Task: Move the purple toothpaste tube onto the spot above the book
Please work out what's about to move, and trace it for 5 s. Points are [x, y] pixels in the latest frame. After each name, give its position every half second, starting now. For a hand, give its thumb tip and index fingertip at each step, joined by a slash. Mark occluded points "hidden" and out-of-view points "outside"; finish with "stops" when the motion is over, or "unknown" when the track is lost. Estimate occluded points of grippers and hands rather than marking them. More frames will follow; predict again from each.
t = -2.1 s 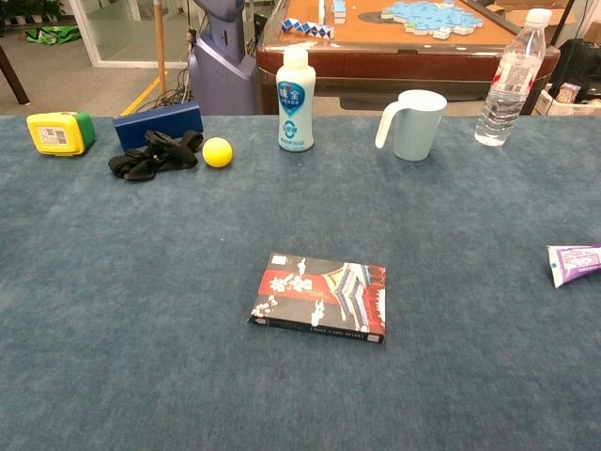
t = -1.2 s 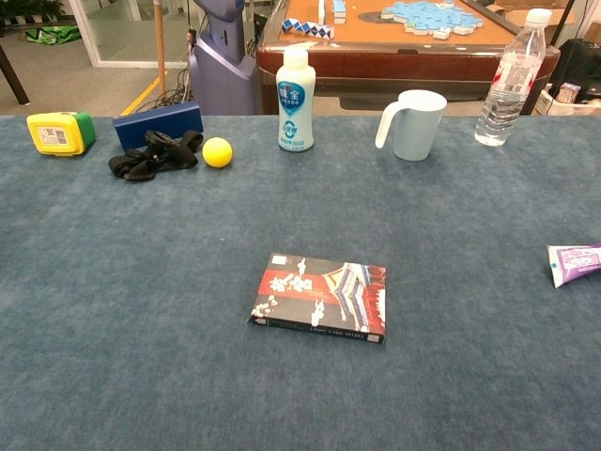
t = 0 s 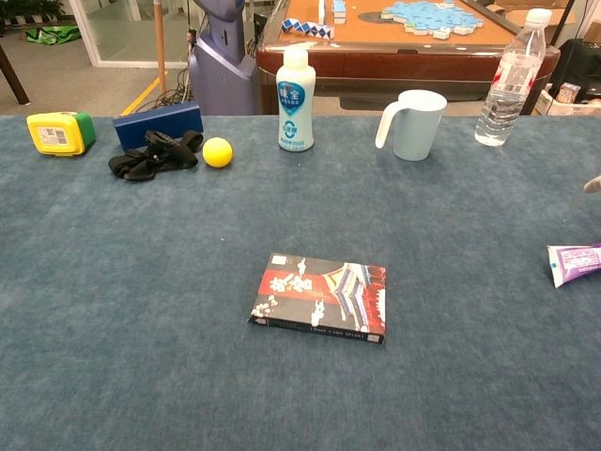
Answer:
purple toothpaste tube: [595, 257] [579, 249] [536, 237] [573, 246] [575, 247] [572, 247] [560, 246] [544, 247] [544, 252] stops
right robot hand: [599, 254]/[585, 189] [599, 235]/[549, 171] [521, 211]/[466, 144] [556, 199]/[496, 123] [599, 221]/[548, 154] [585, 231]/[529, 165] [547, 231]/[486, 164] [501, 229]/[441, 159] [505, 214]/[455, 130] [551, 206]/[532, 115] [578, 229]/[570, 148]

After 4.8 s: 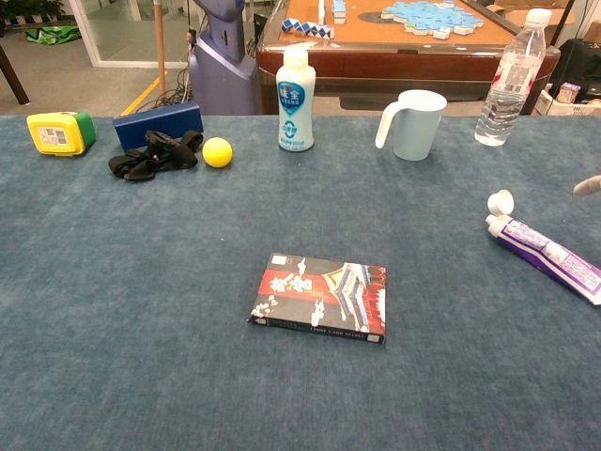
purple toothpaste tube: [545, 255] [545, 255] [535, 248] [537, 250] [537, 250] [538, 250] [540, 251] [541, 250] [544, 250] [537, 245] [489, 211]
right robot hand: [575, 191]/[599, 108] [584, 287]/[523, 207] [554, 296]/[490, 216] [566, 280]/[508, 207] [553, 269]/[504, 201] [558, 270]/[514, 213] [559, 279]/[528, 237] [544, 270]/[524, 238] [537, 262]/[527, 238] [526, 252]/[521, 229] [480, 219]/[466, 196]

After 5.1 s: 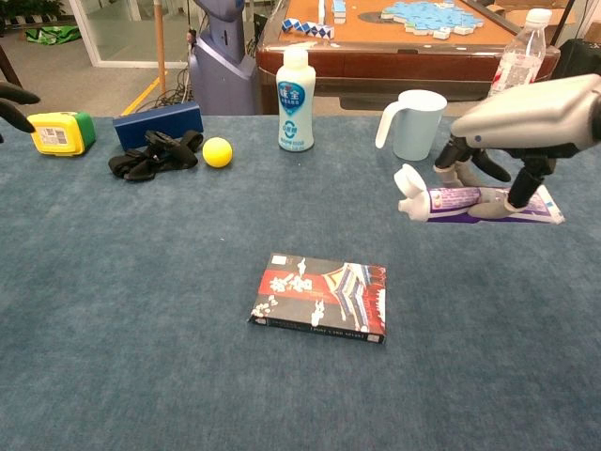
purple toothpaste tube: [478, 203] [393, 182] [340, 208] [336, 208] [341, 196] [334, 187] [333, 181] [307, 186] [237, 210] [192, 206] [160, 194]
left robot hand: [0, 169]/[39, 100] [95, 185]/[178, 121] [185, 216]/[277, 166] [193, 234]/[277, 188] [169, 235]/[254, 184] [161, 233]/[243, 182] [143, 201]/[208, 144] [95, 122]/[159, 78] [47, 20]/[160, 30] [96, 2]/[184, 24] [141, 9]/[209, 35]
right robot hand: [469, 211]/[453, 188] [387, 191]/[366, 166] [335, 215]/[315, 194] [331, 214]/[312, 192] [335, 204]/[316, 179] [331, 193]/[314, 168] [331, 187]/[318, 160] [307, 194]/[299, 162] [237, 219]/[238, 186] [188, 216]/[195, 183] [156, 202]/[168, 170]

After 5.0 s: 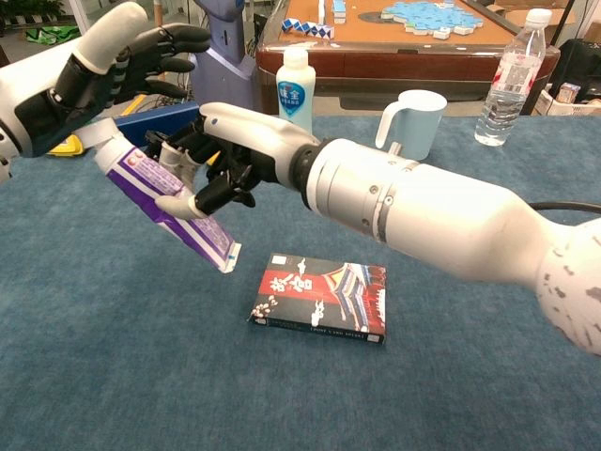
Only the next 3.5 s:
purple toothpaste tube: [160, 194] [153, 192] [165, 200] [263, 210] [322, 221] [324, 232] stops
left robot hand: [141, 9]/[209, 35] [150, 13]/[218, 36] [146, 19]/[213, 40] [94, 29]/[169, 47] [72, 45]/[149, 59] [69, 62]/[142, 70] [42, 135]/[70, 84] outside
right robot hand: [156, 202]/[168, 170] [148, 198]/[161, 166] [161, 206]/[171, 176] [258, 215]/[254, 187] [316, 225]/[309, 202] [345, 237]/[305, 184] [456, 178]/[418, 116] outside

